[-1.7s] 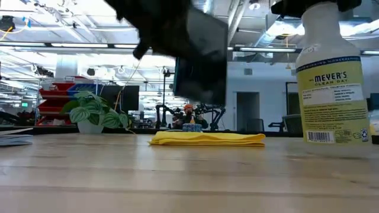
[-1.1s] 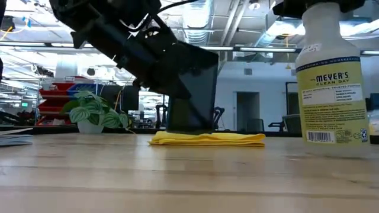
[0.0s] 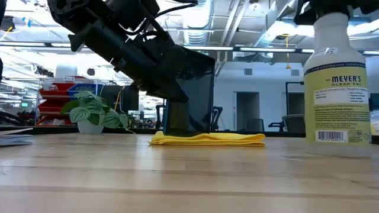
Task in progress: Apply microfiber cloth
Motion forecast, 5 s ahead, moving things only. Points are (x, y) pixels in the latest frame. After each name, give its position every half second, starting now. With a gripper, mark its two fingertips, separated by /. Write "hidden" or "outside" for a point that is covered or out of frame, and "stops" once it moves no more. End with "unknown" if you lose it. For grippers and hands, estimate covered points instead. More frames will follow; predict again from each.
tablet with teal case: (189, 90) (189, 91) (189, 91) (197, 93) (200, 94) (200, 94) (200, 94) (188, 94) (183, 92) (180, 91) (177, 90)
Meyer's spray bottle: (336, 71) (338, 74) (339, 77) (343, 86) (343, 87) (343, 87) (343, 87) (343, 87) (360, 92) (369, 115) (376, 129)
left gripper: (188, 100)/(184, 98) (188, 100)/(184, 98) (188, 101)/(184, 98) (196, 103)/(192, 101) (198, 104)/(194, 102) (199, 104)/(195, 102) (198, 104)/(194, 102) (186, 103)/(182, 101) (181, 103)/(177, 101) (178, 103)/(174, 100) (176, 102)/(172, 100)
right gripper: (295, 21)/(308, 15) (304, 31)/(316, 25) (313, 41)/(324, 35) (316, 50)/(326, 44) (324, 37)/(331, 36) (324, 26)/(330, 25) outside (223, 64)/(236, 52) (218, 82)/(228, 62) (304, 75)/(283, 73) (356, 94)/(324, 97)

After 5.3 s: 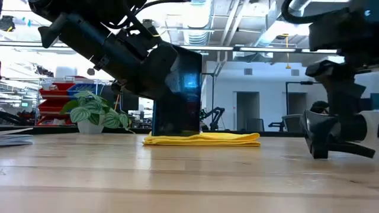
tablet with teal case: (177, 90) (177, 90) (177, 90) (178, 90) (178, 90) (178, 90) (178, 90) (182, 89) (191, 84) (191, 85) (186, 85)
Meyer's spray bottle: (378, 129) (351, 108) (324, 87) (297, 66) (291, 80) (286, 93) (283, 99) stops
left gripper: (175, 102)/(171, 100) (175, 102)/(171, 100) (175, 102)/(171, 100) (175, 102)/(171, 100) (176, 102)/(172, 100) (176, 102)/(172, 100) (176, 102)/(172, 100) (181, 101)/(177, 99) (190, 95)/(186, 93) (189, 96)/(185, 93) (183, 95)/(179, 93)
right gripper: (351, 135)/(335, 126) (329, 101)/(320, 93) (308, 67)/(305, 61) (287, 34)/(290, 28) (282, 49)/(285, 44) (277, 65)/(280, 60) (274, 60)/(279, 58) (274, 28)/(271, 38) (266, 31)/(266, 37) (272, 69)/(264, 71) (286, 97)/(259, 105)

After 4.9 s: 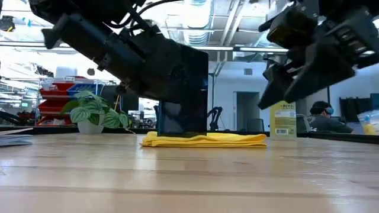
tablet with teal case: (184, 89) (174, 69) (140, 65) (146, 74) (189, 83) (244, 88) (253, 93) (251, 100) (250, 98) (250, 94) (251, 88)
yellow microfiber cloth: (204, 140) (209, 141) (210, 140) (227, 109) (268, 37) (252, 41) (264, 59) (275, 74) (298, 89) (297, 95) (278, 95)
left gripper: (182, 102)/(178, 99) (170, 76)/(166, 74) (139, 71)/(135, 69) (144, 78)/(140, 77) (182, 82)/(178, 86) (237, 84)/(232, 88) (246, 89)/(242, 93) (243, 95)/(239, 99) (244, 93)/(239, 97) (244, 89)/(239, 93) (243, 85)/(239, 89)
right gripper: (287, 102)/(260, 108) (252, 95)/(236, 101) (197, 120)/(201, 118) (207, 102)/(211, 101) (250, 8)/(255, 13) (228, 16)/(233, 22) (235, 53)/(240, 57) (248, 67)/(252, 72) (272, 87)/(275, 89) (270, 89)/(274, 92) (249, 78)/(255, 80)

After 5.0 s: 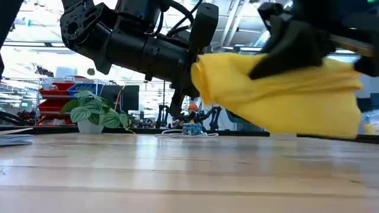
tablet with teal case: (251, 88) (250, 89) (250, 88) (250, 88) (250, 89) (249, 89) (248, 92) (246, 95) (253, 81) (260, 68) (263, 66)
yellow microfiber cloth: (278, 95) (323, 116) (291, 102) (291, 106) (289, 106) (286, 100) (317, 116) (349, 135) (341, 137) (333, 139) (332, 140)
left gripper: (243, 85)/(239, 89) (243, 85)/(238, 89) (243, 85)/(238, 89) (242, 85)/(238, 89) (242, 85)/(237, 89) (241, 85)/(237, 89) (242, 88)/(237, 92) (242, 91)/(237, 95) (249, 80)/(244, 83) (256, 69)/(251, 71) (259, 68)/(254, 70)
right gripper: (249, 78)/(255, 80) (300, 112)/(298, 104) (263, 92)/(267, 93) (266, 96)/(270, 96) (266, 95)/(270, 95) (263, 85)/(267, 86) (301, 108)/(301, 104) (367, 128)/(354, 115) (332, 88)/(319, 89) (297, 48)/(284, 63) (273, 40)/(268, 53)

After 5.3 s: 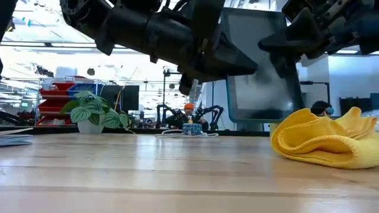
tablet with teal case: (262, 66) (284, 36) (292, 39) (300, 45) (307, 51) stops
yellow microfiber cloth: (332, 140) (332, 140) (332, 140) (328, 140) (313, 140) (279, 139) (256, 139) (243, 140) (243, 139) stops
left gripper: (258, 69)/(253, 70) (248, 85)/(236, 96) (330, 85)/(305, 92) (352, 100)/(325, 103) (288, 128)/(275, 131) (239, 125)/(229, 126) (205, 121)/(197, 121) (195, 102)/(188, 102) (229, 114)/(221, 116) (202, 99)/(196, 97) (218, 89)/(210, 89)
right gripper: (259, 44)/(265, 49) (282, 23)/(288, 27) (289, 29)/(295, 33) (296, 33)/(302, 37) (301, 35)/(307, 39) (301, 36)/(307, 40) (302, 37)/(308, 41) stops

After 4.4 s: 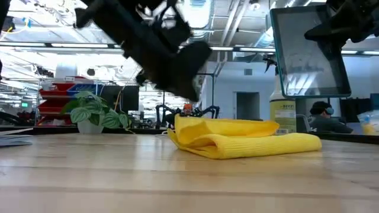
tablet with teal case: (309, 51) (309, 52) (310, 53) (310, 54) (311, 54) (315, 62) (307, 72) (304, 69) (301, 65) (294, 63) (308, 73)
yellow microfiber cloth: (242, 138) (240, 140) (238, 141) (237, 143) (237, 143) (212, 138) (293, 31) (290, 44) (288, 58) (278, 72) (276, 67)
left gripper: (199, 101)/(193, 98) (215, 91)/(207, 91) (230, 81)/(222, 83) (246, 70)/(236, 75) (274, 143)/(244, 136) (224, 151)/(217, 141) (280, 5)/(272, 12) (284, 31)/(277, 32) (288, 57)/(282, 52) (285, 82)/(279, 72) (287, 69)/(281, 62)
right gripper: (304, 36)/(310, 40) (304, 36)/(310, 41) (305, 37)/(311, 42) (305, 38)/(311, 43) (306, 39)/(312, 43) (307, 46)/(313, 50) (301, 56)/(306, 60) (298, 53)/(304, 58) (296, 50)/(301, 55) (290, 49)/(295, 54) (301, 56)/(306, 61)

